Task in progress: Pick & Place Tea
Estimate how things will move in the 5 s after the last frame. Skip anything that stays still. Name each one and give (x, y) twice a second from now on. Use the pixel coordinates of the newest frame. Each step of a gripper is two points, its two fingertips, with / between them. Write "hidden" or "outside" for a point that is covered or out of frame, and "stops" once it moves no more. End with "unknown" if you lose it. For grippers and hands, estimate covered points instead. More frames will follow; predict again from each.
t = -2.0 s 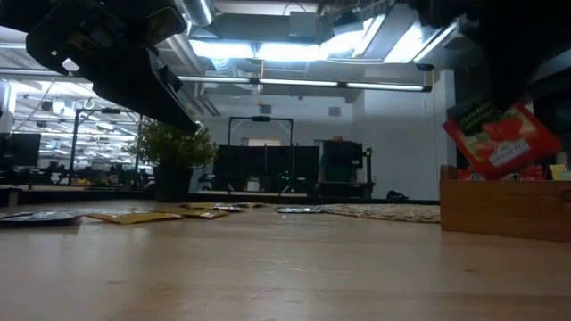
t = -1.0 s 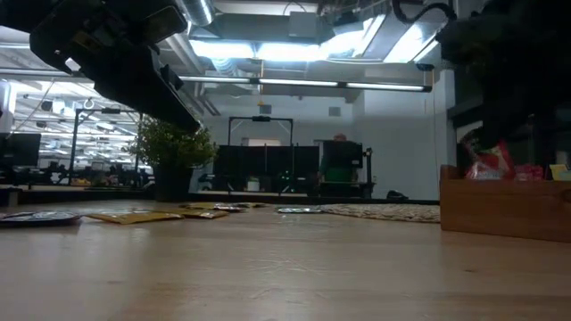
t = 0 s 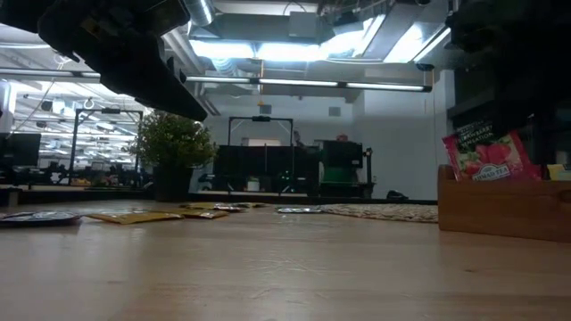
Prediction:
red strawberry tea packet: (488, 157) (492, 191) stops
yellow tea packet: (134, 217) (134, 217) (134, 217) (134, 217) (134, 217) (143, 217) (162, 218) (181, 218) (205, 220) (218, 218) (223, 215)
red strawberry tea packet: (34, 218) (34, 218) (34, 218) (34, 218) (34, 218) (46, 214) (66, 212) (83, 213) (114, 214) (133, 215) (142, 215)
robot's left gripper: (205, 118)/(202, 116) (209, 119)/(206, 117) (209, 119)/(207, 117) (188, 138)/(186, 137) (119, 174)/(116, 173) (101, 228)/(101, 228) (123, 231)/(123, 231) (156, 220)/(156, 220) (177, 239)/(177, 239) (188, 237)/(188, 237) (205, 227)/(205, 227)
robot's right gripper: (498, 138)/(499, 138) (495, 146)/(507, 148) (413, 113)/(427, 121) (312, 76)/(325, 92) (278, 118)/(291, 133) (268, 106)/(279, 120) (260, 113)/(269, 127) (263, 116)/(272, 131) (261, 147)/(270, 162) (278, 201)/(289, 214) (268, 213)/(278, 227)

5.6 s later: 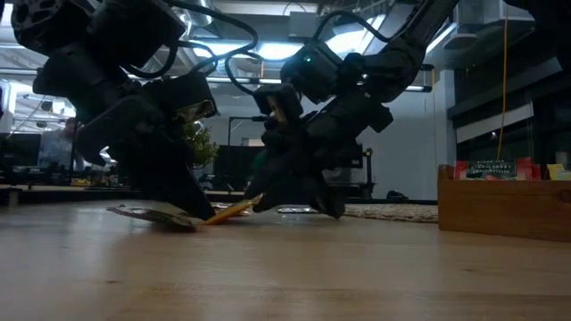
yellow tea packet: (229, 211) (223, 194) (217, 177) (211, 160) (201, 165) (187, 125) (170, 61) (162, 33) (159, 22) (161, 17) (164, 11)
red strawberry tea packet: (153, 216) (141, 218) (129, 221) (117, 224) stops
robot's left gripper: (206, 227)/(206, 227) (195, 194)/(193, 193) (199, 156)/(192, 148) (194, 157)/(187, 146) (193, 153)/(193, 153) (164, 145)/(164, 145) (158, 60)/(158, 60) (142, 41)/(142, 42) (144, 38)/(144, 38) (139, 30)/(139, 31) (138, 14)/(138, 14)
robot's right gripper: (247, 201)/(254, 212) (251, 197)/(251, 197) (224, 164)/(224, 164) (225, 144)/(225, 144) (226, 140)/(228, 143) (223, 101)/(232, 130) (187, 43)/(196, 83) outside/(181, 43) outside/(175, 25) outside/(174, 24) outside/(177, 47)

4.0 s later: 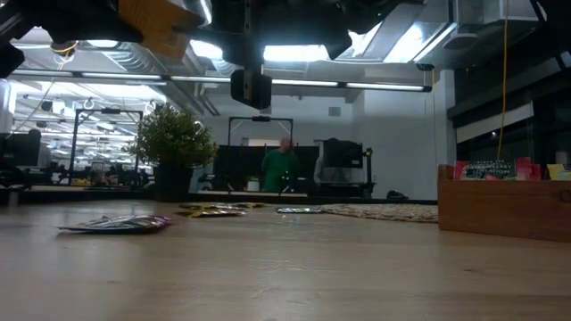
yellow tea packet: (159, 22) (161, 17) (164, 11) (165, 14) (164, 22) (207, 59) (219, 64) (219, 36) (225, 20) (209, 51) (202, 73)
robot's left gripper: (144, 38)/(144, 38) (139, 30)/(139, 31) (138, 14)/(138, 14) (148, 20)/(148, 20) (156, 17)/(147, 26) (154, 73)/(145, 70) (183, 61)/(180, 52) (200, 60)/(199, 50) (206, 50)/(206, 44) (187, 65)/(187, 65) (183, 92)/(183, 92)
robot's right gripper: outside/(175, 25) outside/(174, 24) outside/(177, 47) (173, 9)/(175, 22) (181, 25)/(181, 29) (214, 76)/(215, 79) (233, 65)/(234, 67) (229, 37)/(230, 39) (226, 29)/(227, 31) (239, 56)/(248, 65) (222, 30)/(231, 47)

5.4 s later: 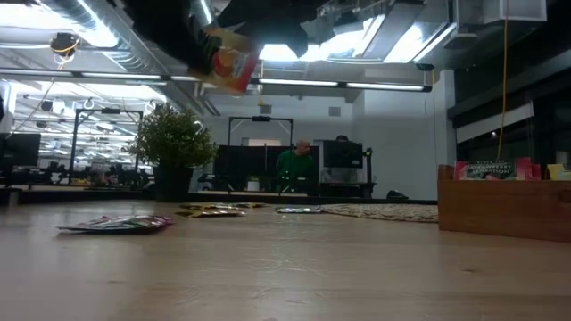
yellow tea packet: (225, 61) (233, 60) (251, 81) (337, 34) (337, 11) (299, 2) (271, 2) (254, 1) (254, 3) (257, 9) (260, 14)
robot's left gripper: (208, 74)/(208, 74) (217, 73)/(217, 73) (212, 72)/(211, 72) (201, 75)/(197, 71) (251, 23)/(249, 18) outside outside outside outside (233, 23)/(233, 23) (236, 10)/(236, 10)
robot's right gripper: (220, 24)/(228, 42) (218, 23)/(220, 28) (232, 46)/(232, 47) (311, 17)/(311, 17) outside outside outside outside outside outside outside

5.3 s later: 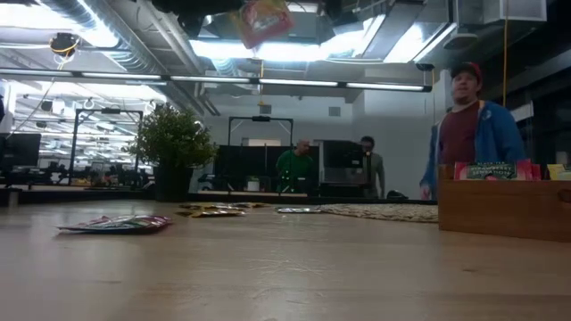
yellow tea packet: (261, 18) (267, 15) hidden (528, 14) hidden hidden hidden hidden hidden hidden hidden
robot's left gripper: (238, 5)/(238, 5) (238, 6)/(238, 6) (234, 21)/(232, 14) (231, 25)/(227, 17) (230, 28)/(226, 21) (232, 24)/(228, 17) (234, 19)/(230, 11) (235, 18)/(231, 11) (226, 30)/(221, 23) (147, 76)/(137, 69) (121, 142)/(118, 142)
robot's right gripper: outside outside outside outside outside outside outside outside (476, 27)/(492, 46) (322, 12)/(335, 35) (261, 78)/(266, 85)

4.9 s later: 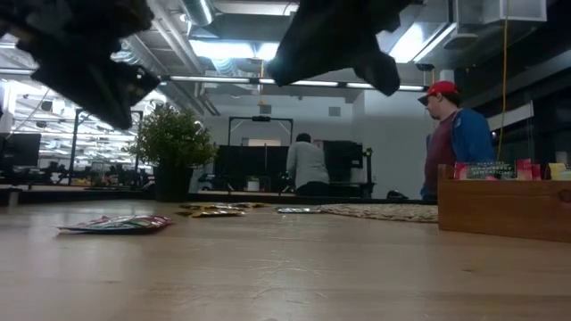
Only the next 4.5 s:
red strawberry tea packet: (117, 224) (117, 224) (146, 224) (176, 221) (180, 216) (174, 211) (168, 206) (155, 183) (144, 161) (145, 161)
robot's left gripper: (126, 129)/(120, 127) (110, 203)/(109, 203) (118, 241)/(118, 242) (143, 233)/(143, 233) (152, 227)/(152, 227) (154, 226)/(154, 226) (169, 163)/(162, 161) (166, 155)/(149, 140) (165, 155)/(149, 138) (158, 147)/(157, 146)
robot's right gripper: (271, 76)/(276, 83) (231, 102)/(245, 120) (223, 107)/(249, 140) (217, 204)/(244, 226) (193, 204)/(217, 226) (205, 216)/(208, 219) (205, 218)/(206, 219) (178, 184)/(179, 185) (166, 161)/(167, 161) (166, 160)/(168, 162)

